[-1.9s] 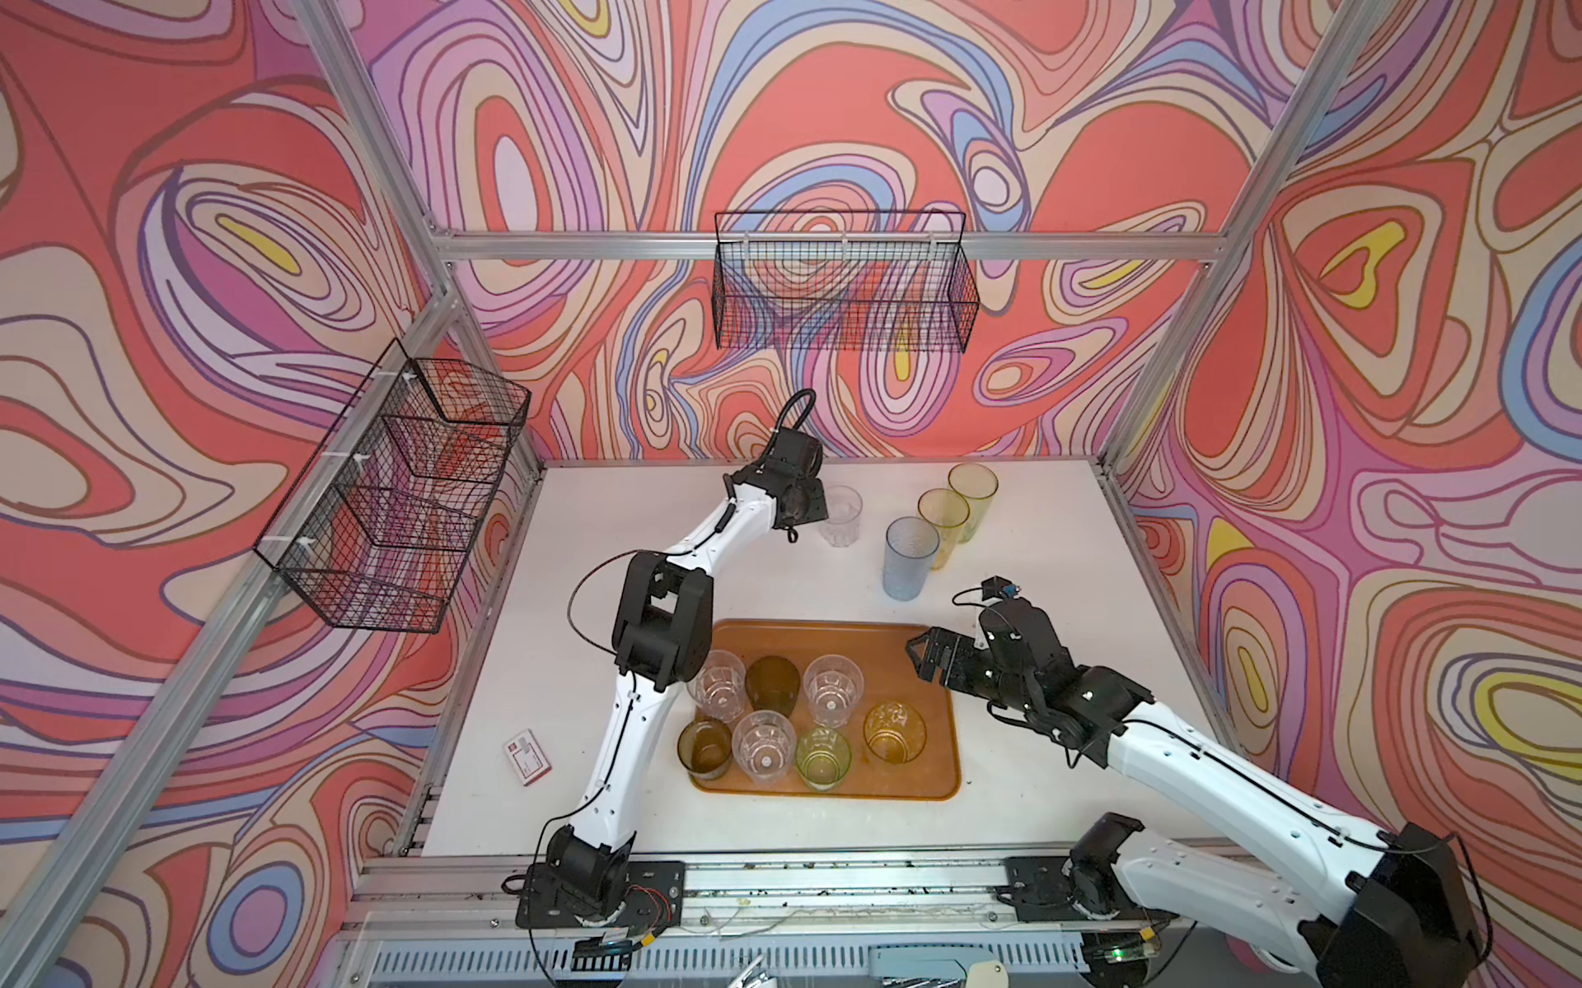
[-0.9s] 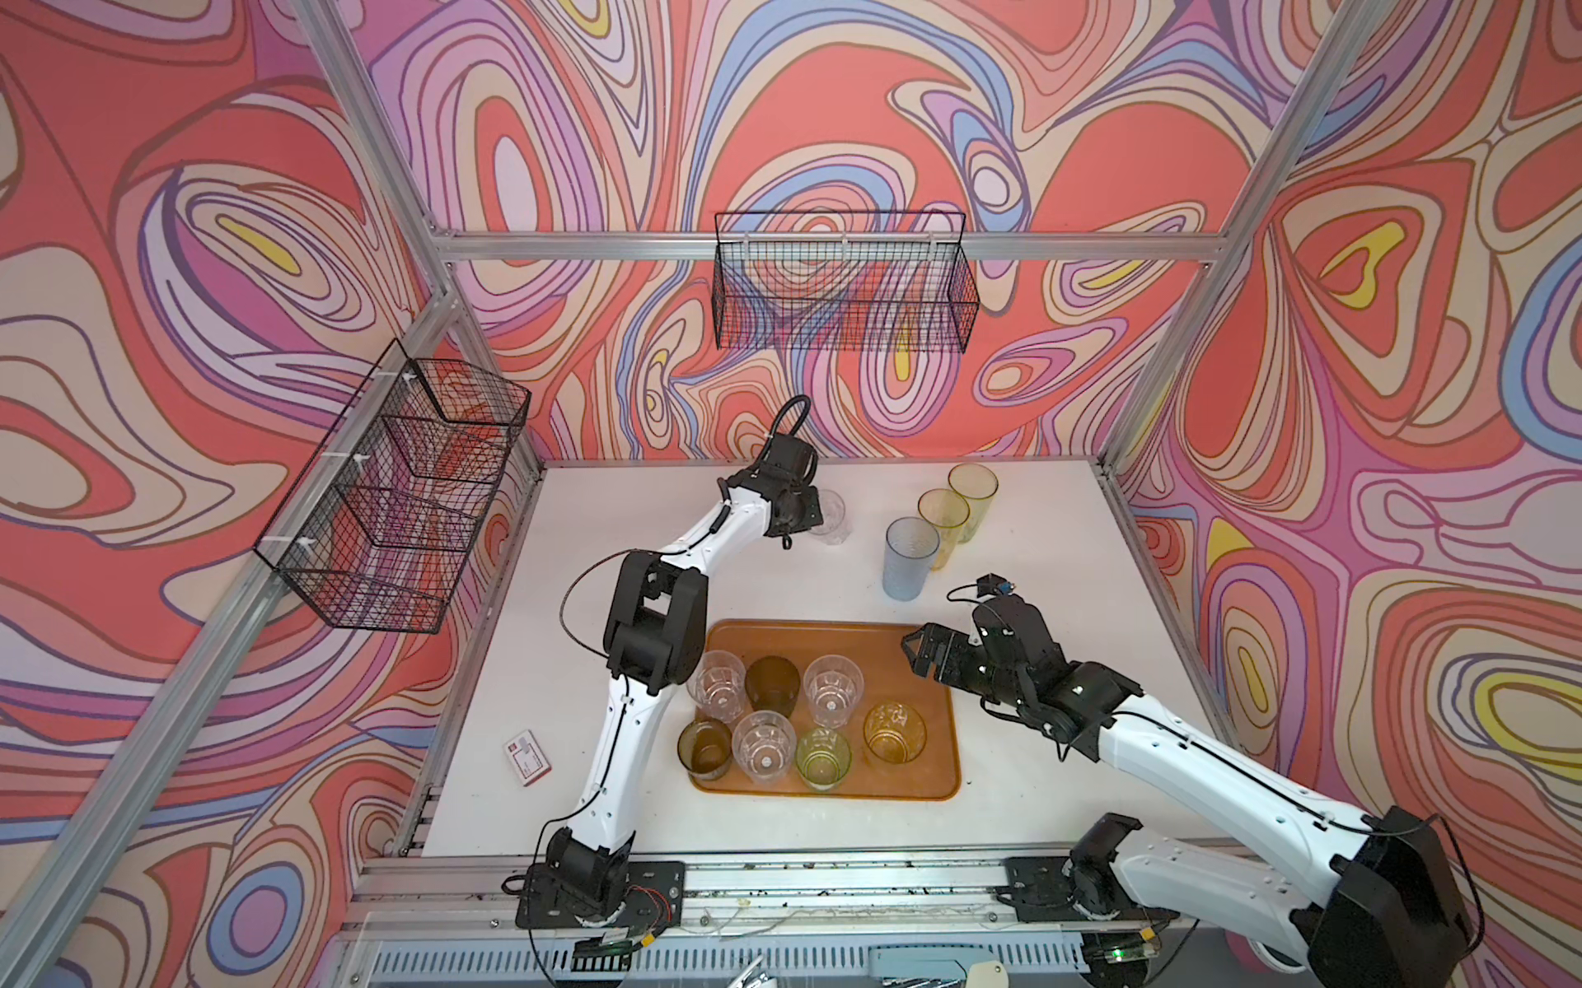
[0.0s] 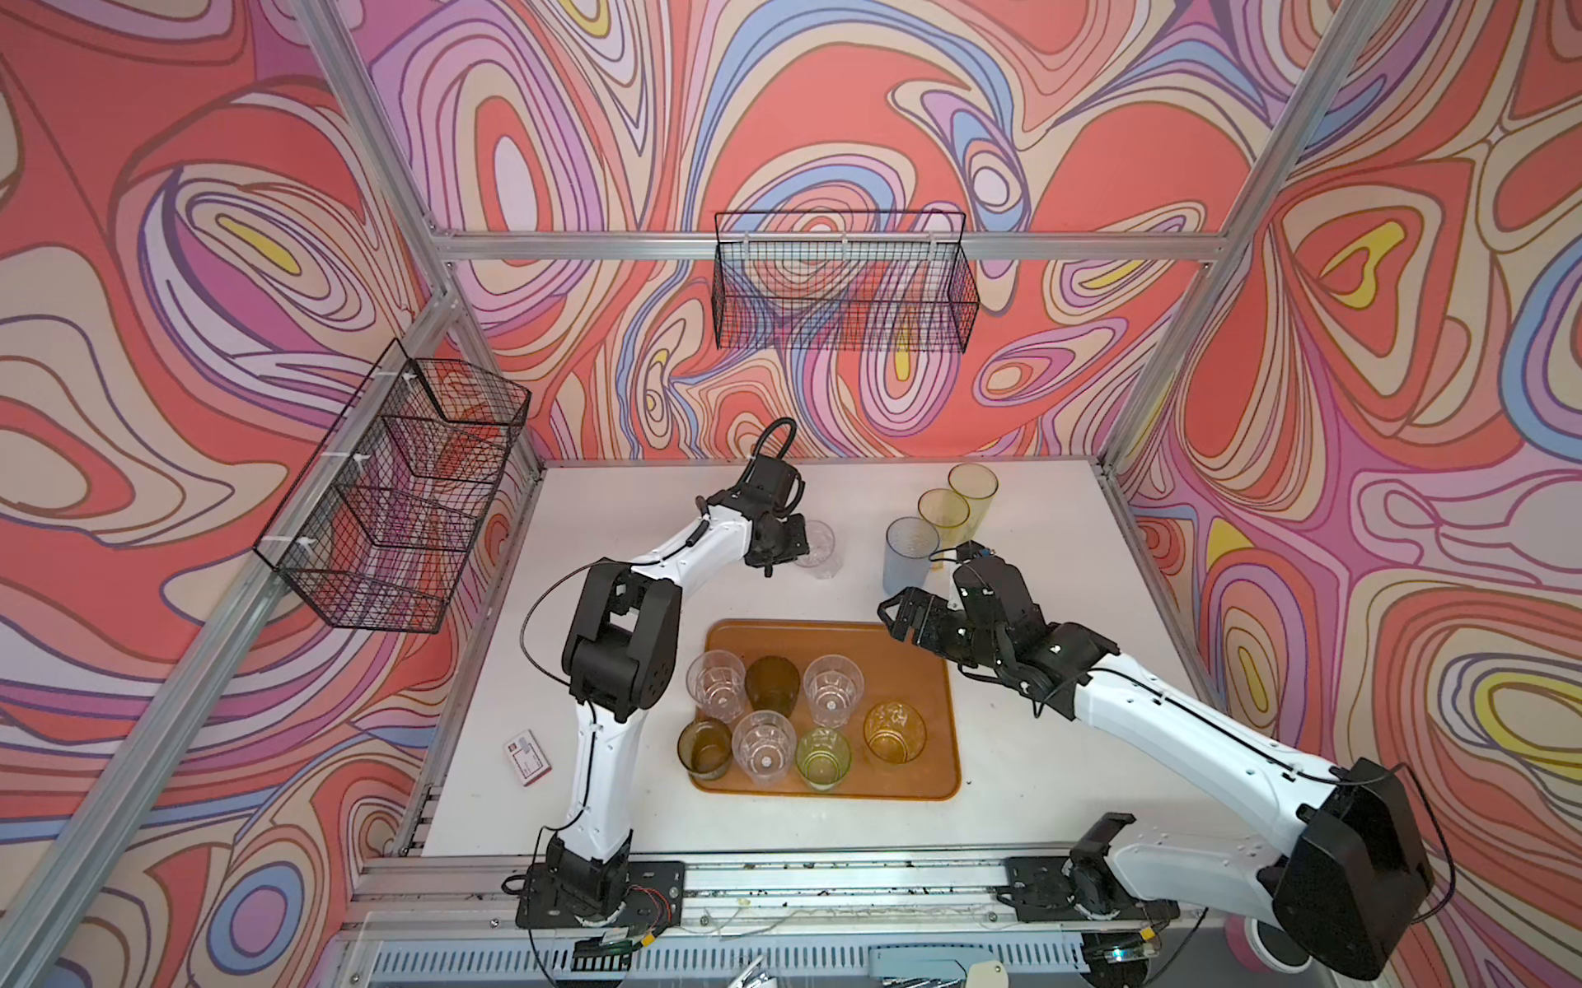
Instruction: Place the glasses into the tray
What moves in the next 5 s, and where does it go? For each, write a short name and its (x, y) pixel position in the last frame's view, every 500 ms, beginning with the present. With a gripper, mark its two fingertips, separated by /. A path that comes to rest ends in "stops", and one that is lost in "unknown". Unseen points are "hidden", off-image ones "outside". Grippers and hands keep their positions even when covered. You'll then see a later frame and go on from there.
clear glass: (816, 546) (816, 551) (812, 554) (819, 572) (835, 593) (873, 620) (893, 648) (901, 662) (901, 667) stops
robot's left gripper: (793, 550)/(795, 550) (792, 554)/(795, 553) (783, 563)/(786, 563) (794, 567)/(798, 567) (808, 587)/(812, 588) (844, 606)/(847, 608) (867, 632)/(871, 633) (880, 649)/(883, 651) (876, 652)/(879, 654) stops
robot's right gripper: (880, 608)/(927, 627) (884, 600)/(928, 623) (883, 604)/(923, 627) (884, 616)/(921, 636) (907, 618)/(941, 638) (931, 634)/(965, 653) (952, 643)/(987, 663) (959, 649)/(997, 671) stops

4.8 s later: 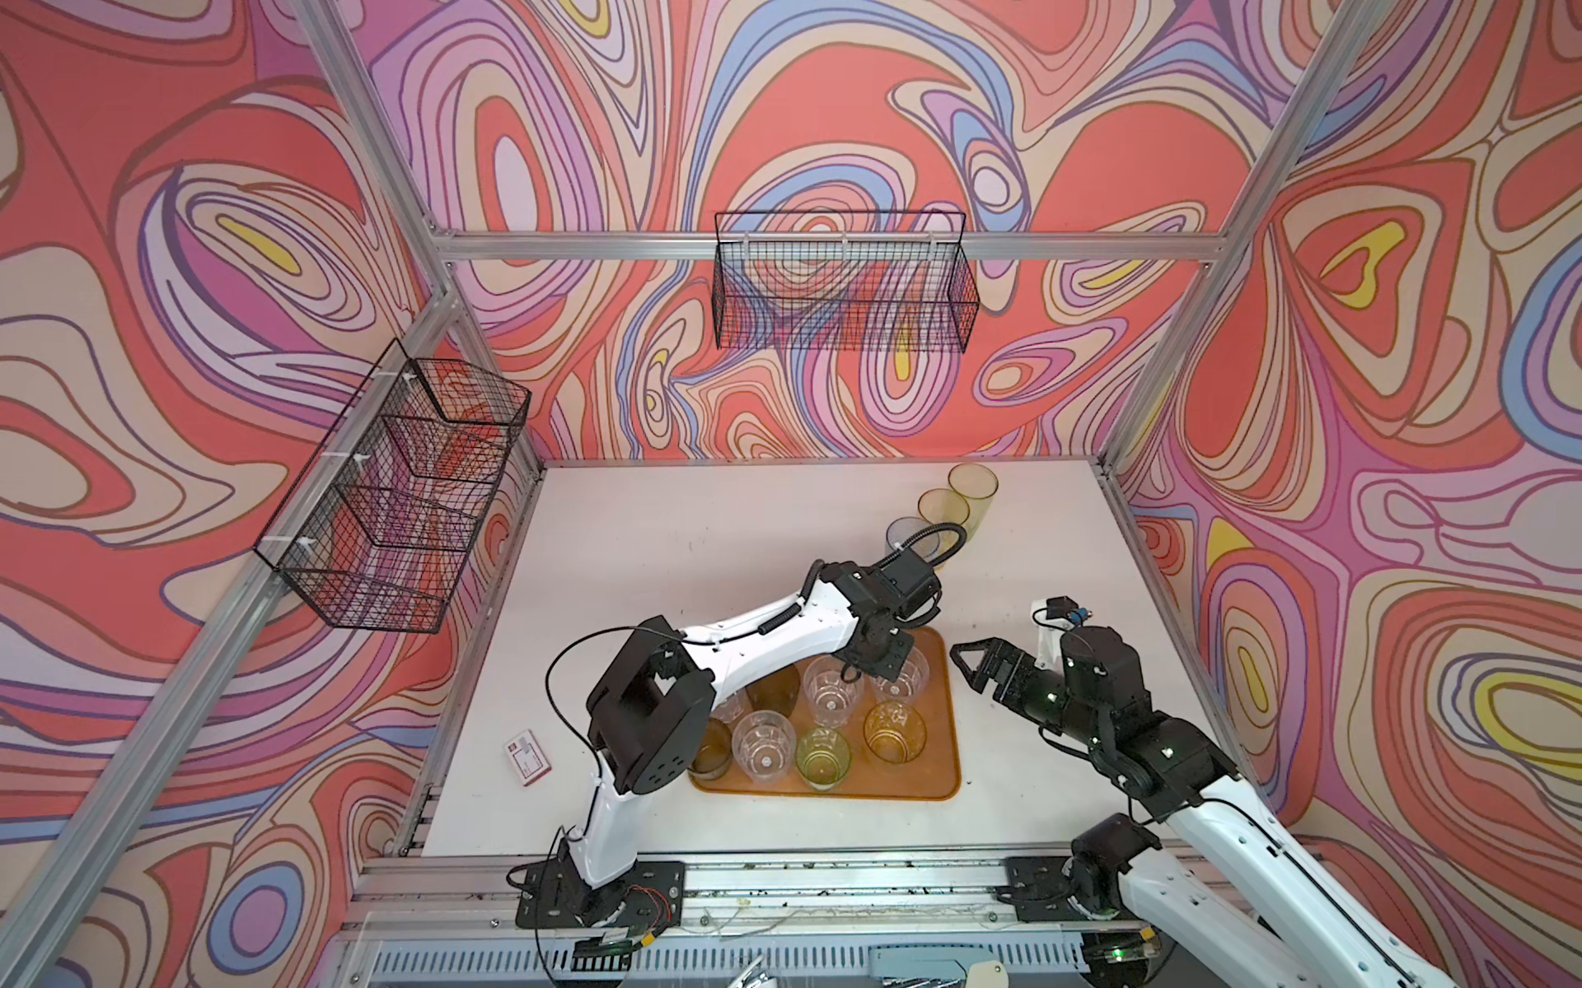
robot's left gripper: (875, 661)/(878, 663) (876, 665)/(879, 667) (874, 661)/(882, 666) (854, 627)/(902, 654) (830, 580)/(892, 602) (829, 560)/(886, 571) (868, 534)/(912, 536) (866, 530)/(897, 531) (870, 536)/(885, 537) (873, 540)/(877, 540) (865, 542)/(869, 543)

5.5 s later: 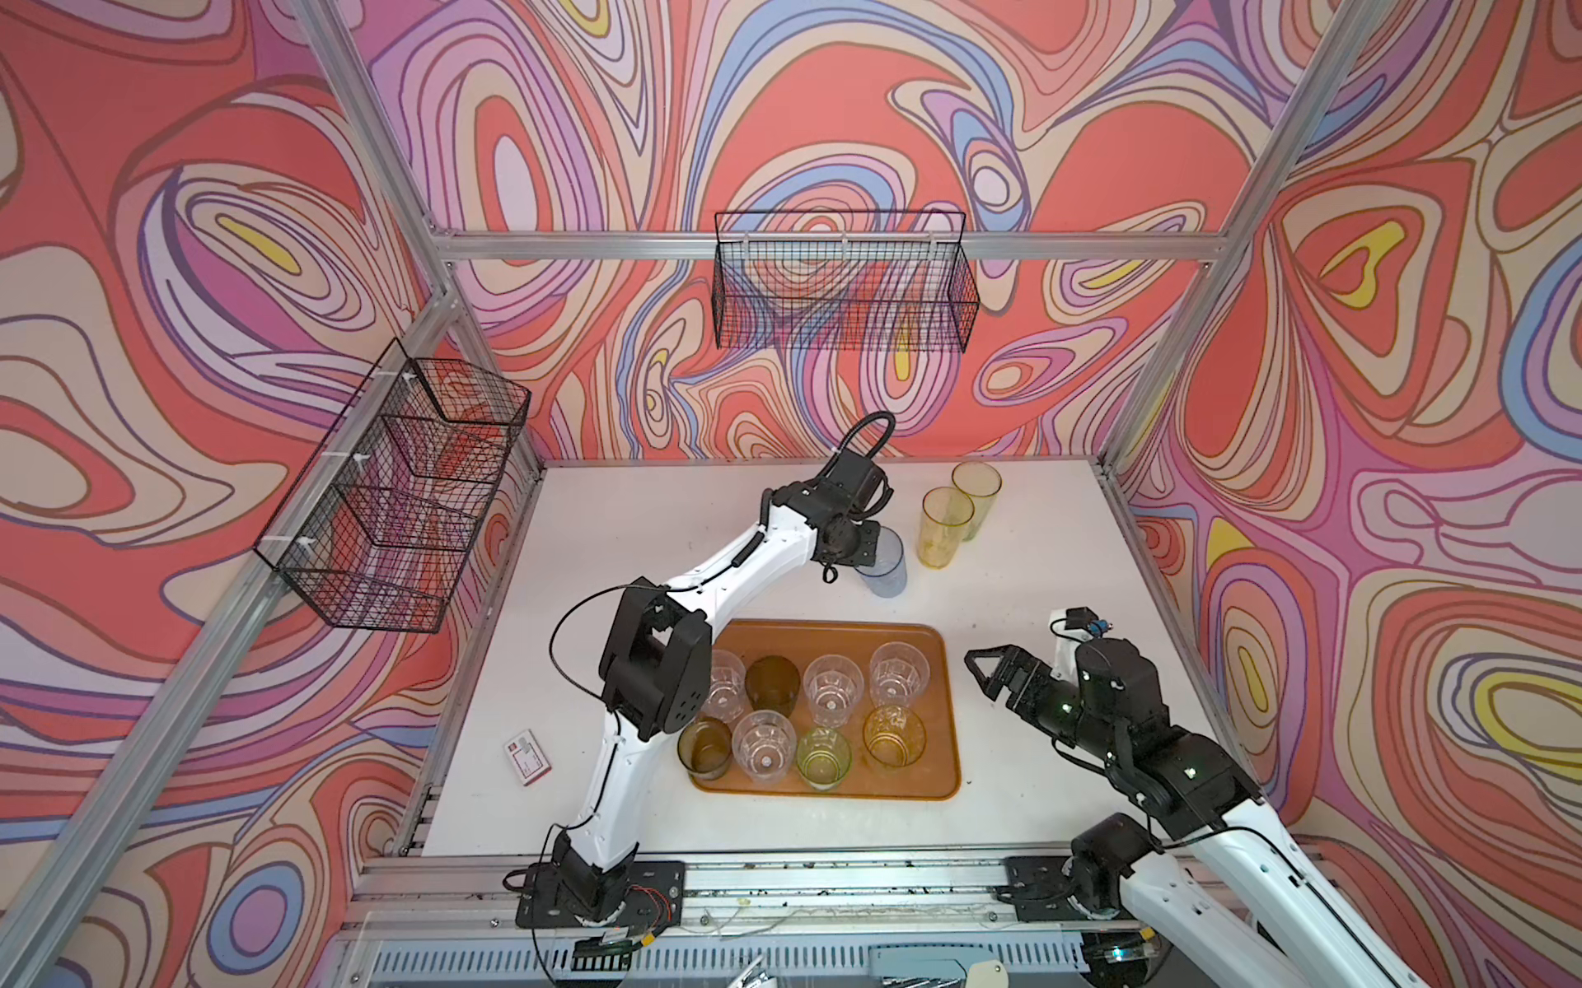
tall blue glass: (880, 561) (855, 553) (816, 574) (777, 595) (752, 612) (745, 621) stops
robot's left gripper: (855, 550)/(858, 550) (828, 543)/(832, 544) (790, 568)/(794, 569) (739, 599)/(743, 600) (724, 604)/(728, 605) (717, 614)/(721, 614) (705, 617)/(729, 620) (683, 604)/(748, 612) (672, 565)/(742, 567) (660, 579)/(728, 583) (652, 575)/(720, 578)
robot's right gripper: (968, 656)/(1008, 683) (956, 645)/(995, 670) (941, 625)/(983, 644) (932, 625)/(973, 641) (932, 624)/(973, 640) (933, 626)/(974, 643) (931, 630)/(975, 647) (928, 615)/(971, 635) (921, 553)/(970, 578) (939, 524)/(987, 550) (944, 527)/(982, 550)

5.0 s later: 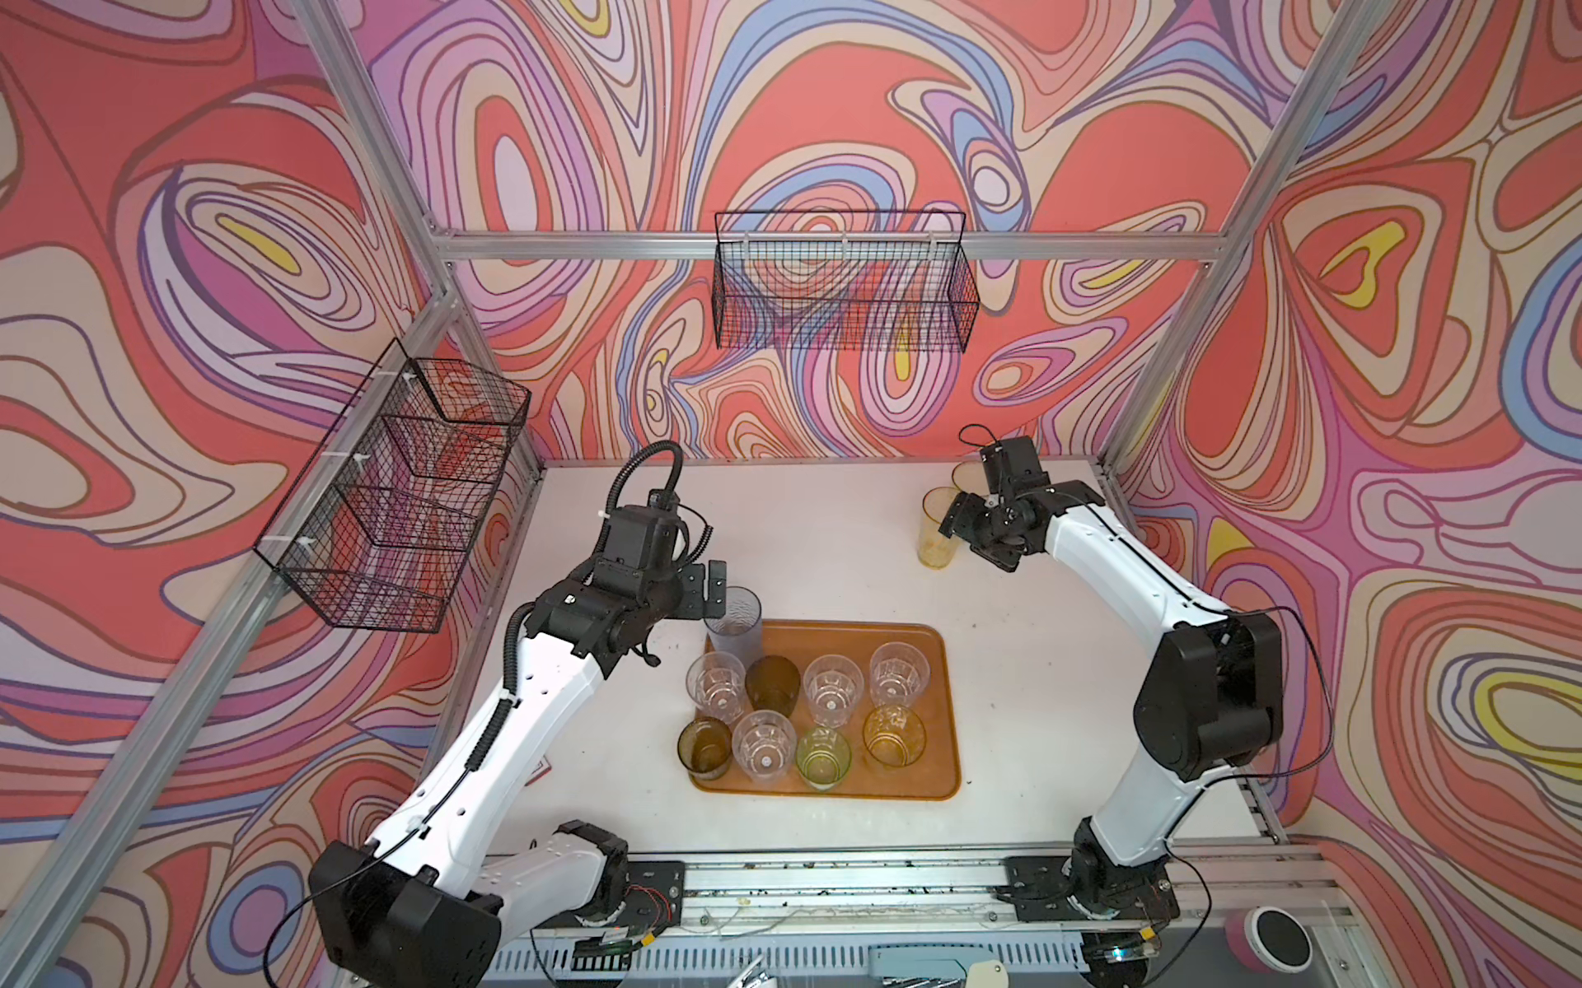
tall amber glass: (942, 526) (942, 526) (942, 526) (938, 528) (932, 531) (924, 535) (901, 542) (864, 537) (850, 549) (832, 568) (823, 584)
robot's right gripper: (944, 527)/(983, 550) (946, 519)/(978, 542) (950, 517)/(974, 537) (954, 520)/(969, 533) (954, 531)/(960, 536) (956, 545)/(956, 545) (933, 550)/(933, 550) (897, 530)/(897, 530) (883, 542)/(883, 542) (862, 560)/(862, 560) (850, 575)/(850, 575)

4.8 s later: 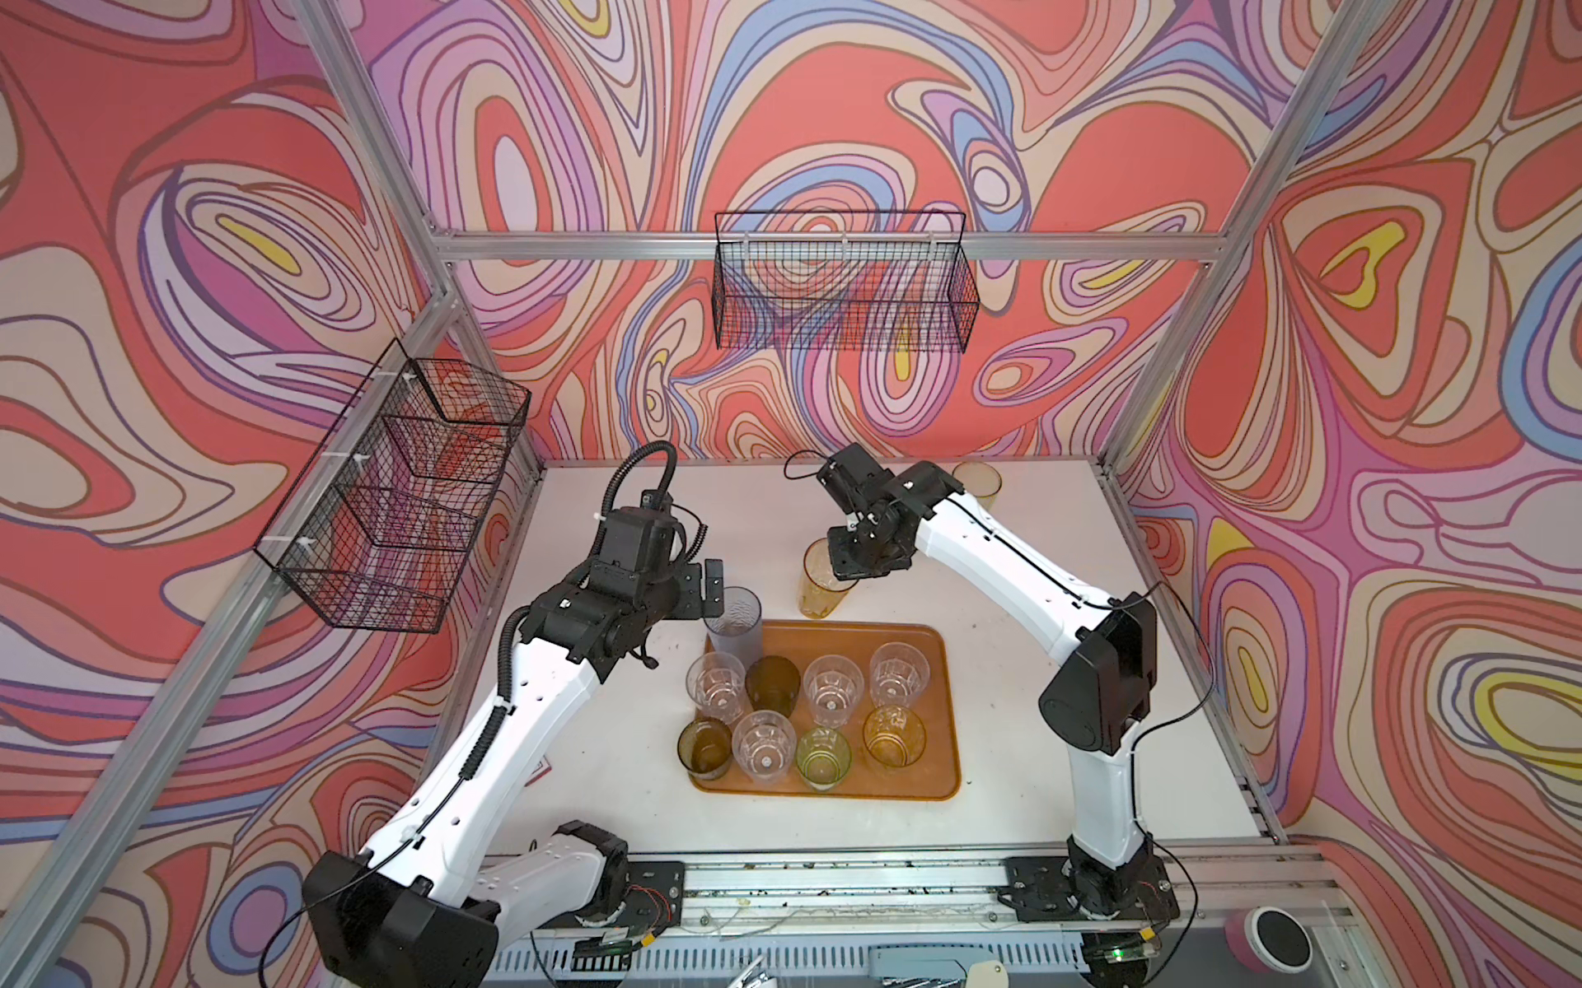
tall amber glass: (826, 578) (818, 595) (818, 602) (816, 613) stops
robot's left gripper: (649, 577)/(718, 577) (650, 577)/(719, 577) (650, 577)/(719, 577) (650, 577)/(719, 577) (649, 577)/(718, 577) (650, 577)/(719, 577) (659, 577)/(727, 577) (670, 571)/(737, 570) (697, 564)/(758, 558) stops
robot's right gripper: (854, 568)/(854, 568) (845, 583)/(845, 583) (844, 590)/(844, 590) (843, 602)/(843, 602) (835, 607)/(846, 605) (817, 608)/(857, 602) (821, 576)/(873, 575) (899, 498)/(946, 514) (979, 473)/(1018, 496) (990, 472)/(1017, 491) (994, 482)/(1012, 495)

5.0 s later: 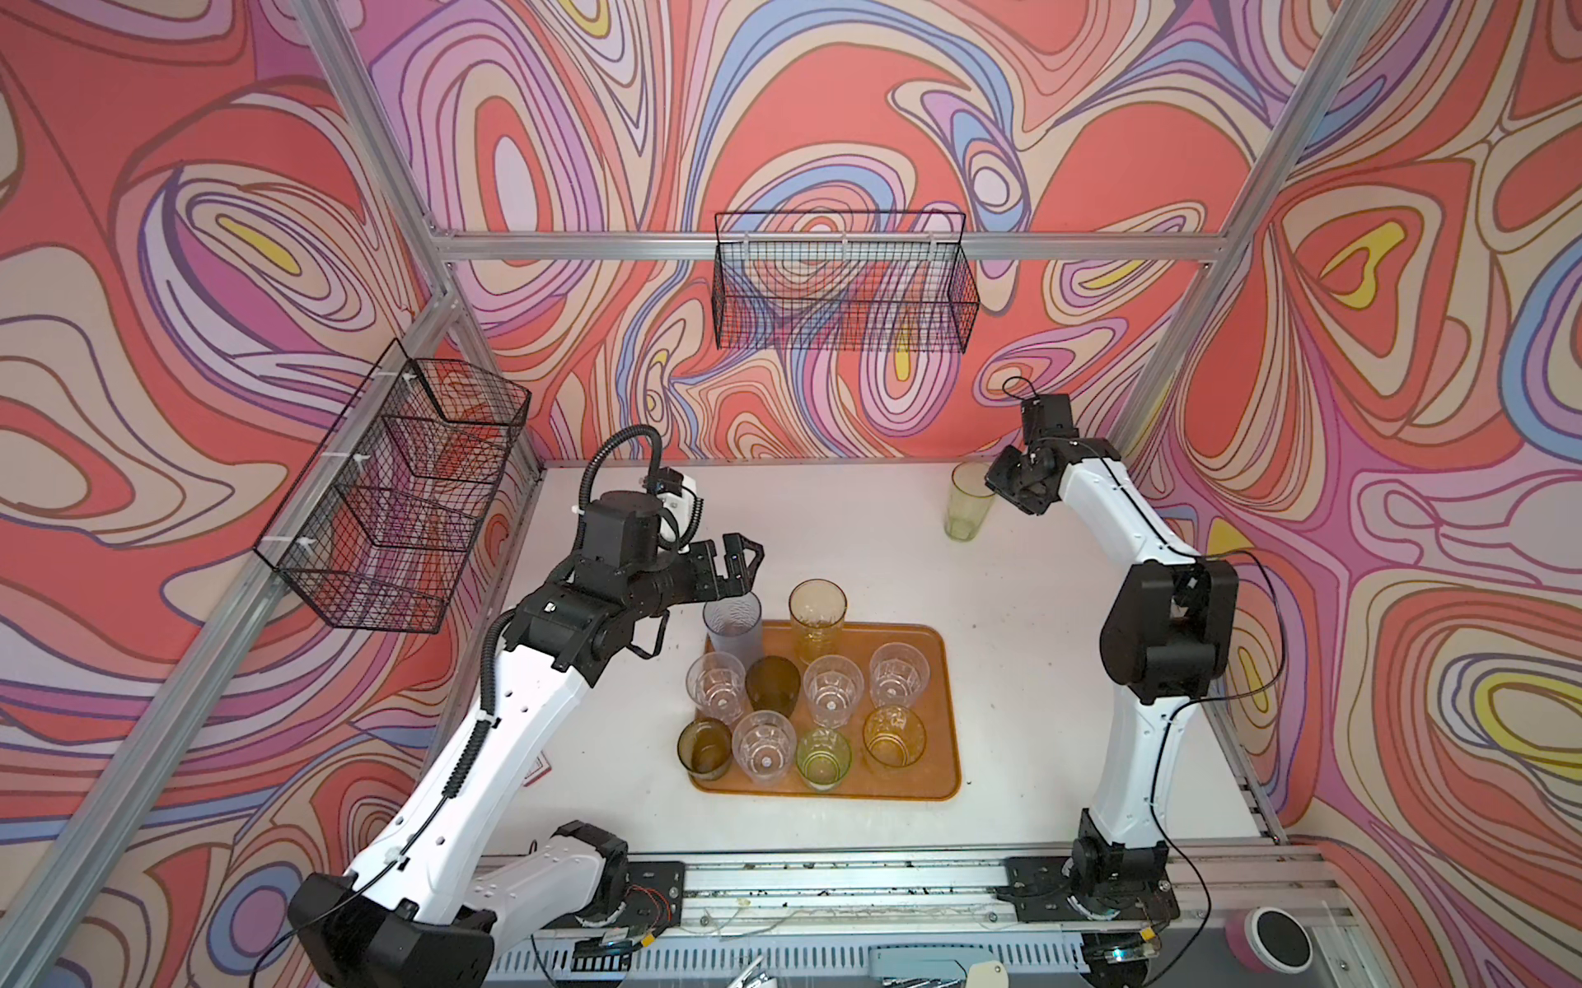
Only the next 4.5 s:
tall green glass: (969, 501) (969, 501) (967, 507) (965, 512) (959, 508) (936, 507) (898, 538) (886, 574) (879, 595) (875, 605)
robot's right gripper: (994, 482)/(1012, 495) (996, 492)/(1003, 497) (996, 498)/(999, 500) (999, 512)/(999, 512) (1010, 505)/(1010, 505) (985, 499)/(985, 499) (937, 535)/(937, 535) (919, 567)/(919, 567) (911, 583)/(911, 583) (903, 598)/(903, 598)

